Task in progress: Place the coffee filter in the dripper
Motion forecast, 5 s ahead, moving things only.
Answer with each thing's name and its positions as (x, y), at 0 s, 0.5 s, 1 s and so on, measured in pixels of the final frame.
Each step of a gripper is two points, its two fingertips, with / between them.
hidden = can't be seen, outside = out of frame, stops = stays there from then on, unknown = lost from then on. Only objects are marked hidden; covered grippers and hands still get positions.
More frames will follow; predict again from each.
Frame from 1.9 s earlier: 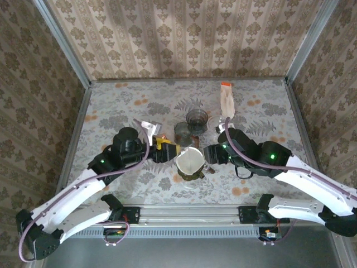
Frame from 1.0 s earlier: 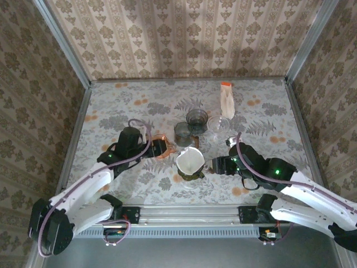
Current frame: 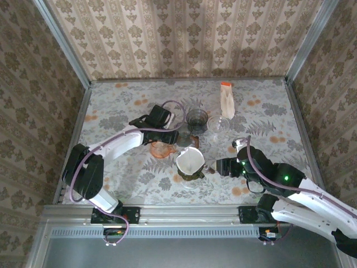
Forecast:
orange glass pitcher: (160, 147) (158, 150) (153, 155) (151, 158) (146, 165) (144, 169) stops
robot's left gripper: (163, 133)/(174, 137) (159, 134)/(169, 137) (148, 142)/(158, 146) (162, 139)/(173, 145) (157, 150)/(167, 154) (144, 148)/(157, 151) (135, 139)/(154, 138) (133, 142)/(152, 141) (133, 143)/(152, 142) (132, 145)/(151, 143) (132, 146)/(151, 144)
robot's right gripper: (218, 162)/(232, 159) (219, 162)/(233, 160) (219, 162)/(233, 159) (220, 162)/(234, 160) (221, 162)/(235, 160) (219, 171)/(232, 169) (210, 183)/(220, 180) (210, 181)/(220, 178) (208, 171)/(218, 167) (204, 173)/(212, 169) (201, 182)/(208, 177)

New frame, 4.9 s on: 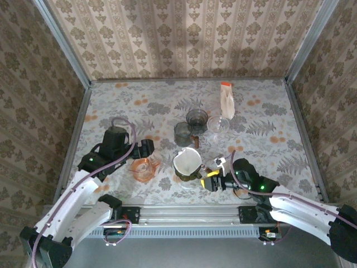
green dripper with white liner: (187, 165) (187, 165) (186, 165) (181, 167) (181, 169) (181, 169) (181, 169) (180, 168) (180, 167) (176, 159) (172, 150)
clear carafe with wooden handle: (190, 175) (190, 175) (188, 175) (184, 178) (183, 179) (183, 179) (183, 179) (183, 179) (182, 178) (179, 170) (176, 163)
robot's right gripper: (201, 181)/(207, 176) (212, 169)/(218, 167) (207, 162)/(212, 161) (202, 172)/(207, 170) (203, 181)/(212, 176) (200, 185)/(209, 178) (196, 185)/(204, 178) (195, 185)/(201, 179) (194, 183)/(199, 178) (192, 179)/(197, 174) (187, 170)/(193, 166)

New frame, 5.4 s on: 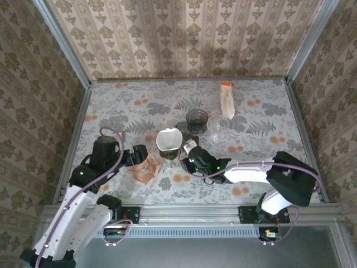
orange glass pitcher: (144, 170) (144, 170) (144, 170) (144, 170) (144, 170) (147, 170) (164, 173) (179, 174) stops
green dripper with white liner: (169, 143) (156, 130) (147, 124) stops
clear carafe with wooden handle: (173, 156) (161, 143) (152, 138) stops
robot's left gripper: (126, 154)/(144, 150) (122, 155)/(141, 151) (118, 157)/(137, 152) (114, 157)/(134, 152) (123, 162)/(139, 156) (135, 162)/(149, 157) (157, 163)/(170, 161) (174, 163)/(187, 163) (162, 151)/(178, 151) (156, 152)/(172, 151) (155, 153)/(170, 151)
robot's right gripper: (182, 160)/(188, 156) (170, 147)/(176, 144) (160, 140)/(167, 136) (161, 145)/(171, 139) (162, 152)/(173, 145) (185, 144)/(197, 138) (208, 137)/(220, 135) (221, 124)/(234, 126) (213, 133)/(223, 135) (214, 134)/(226, 135) (216, 138)/(228, 139)

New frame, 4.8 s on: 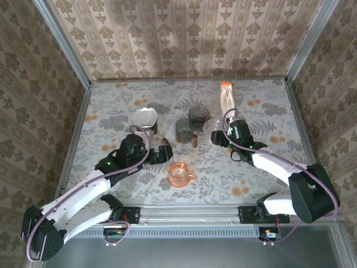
clear glass dripper: (214, 131) (213, 131) (213, 130) (213, 128) (213, 125) (214, 125) (218, 122) (221, 126) (205, 138) (177, 157) (176, 164)
robot's left gripper: (156, 152)/(171, 150) (154, 154)/(170, 152) (154, 156)/(169, 153) (153, 158)/(167, 154) (153, 157)/(167, 153) (153, 157)/(167, 153) (153, 157)/(167, 153) (152, 157)/(167, 154) (145, 148)/(160, 147) (140, 151)/(155, 150) (140, 153)/(155, 152)
robot's right gripper: (214, 134)/(226, 135) (218, 140)/(229, 140) (220, 137)/(231, 137) (222, 140)/(233, 139) (217, 134)/(227, 132) (216, 135)/(228, 132) (215, 133)/(224, 131) (222, 133)/(225, 132) (209, 152)/(212, 151) (189, 168)/(192, 166) (188, 173)/(190, 171)

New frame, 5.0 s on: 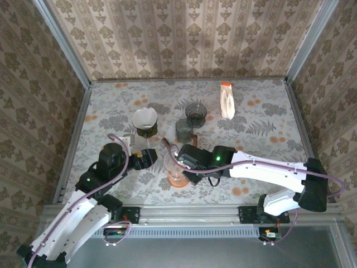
white paper coffee filter: (228, 104) (228, 104) (228, 104) (228, 104) (228, 104) (228, 104) (228, 104) (228, 104) (229, 105) (231, 110) (230, 123)
robot's right gripper: (188, 173)/(190, 171) (186, 176)/(191, 171) (185, 170)/(199, 158) (217, 119)/(230, 119) (224, 100)/(230, 100) (224, 95)/(228, 97) (226, 93)/(231, 95) (226, 95)/(230, 97) (229, 97)/(229, 97) (233, 102)/(233, 102) (228, 112)/(228, 112)

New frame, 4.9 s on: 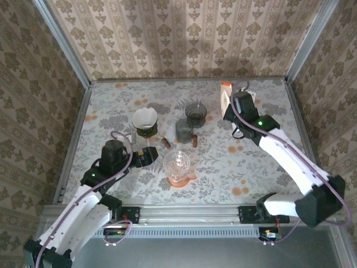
white paper coffee filter: (235, 118) (208, 143) (186, 163) (181, 162) (178, 163) stops
robot's left gripper: (142, 153)/(157, 151) (141, 154)/(155, 152) (142, 156)/(155, 154) (144, 156)/(156, 155) (145, 156)/(157, 155) (147, 153)/(157, 152) (156, 159)/(168, 162) (158, 158)/(168, 162) (160, 156)/(169, 160) (160, 161)/(166, 162) (160, 161)/(166, 164)
robot's right gripper: (234, 109)/(235, 109) (192, 140)/(192, 140) (181, 158)/(182, 157) (175, 164)/(175, 163) (172, 169)/(177, 165) (174, 166)/(185, 156) (182, 159)/(194, 151) (187, 160)/(199, 152) (186, 159)/(199, 152) (190, 161)/(200, 156) (185, 160)/(199, 153)

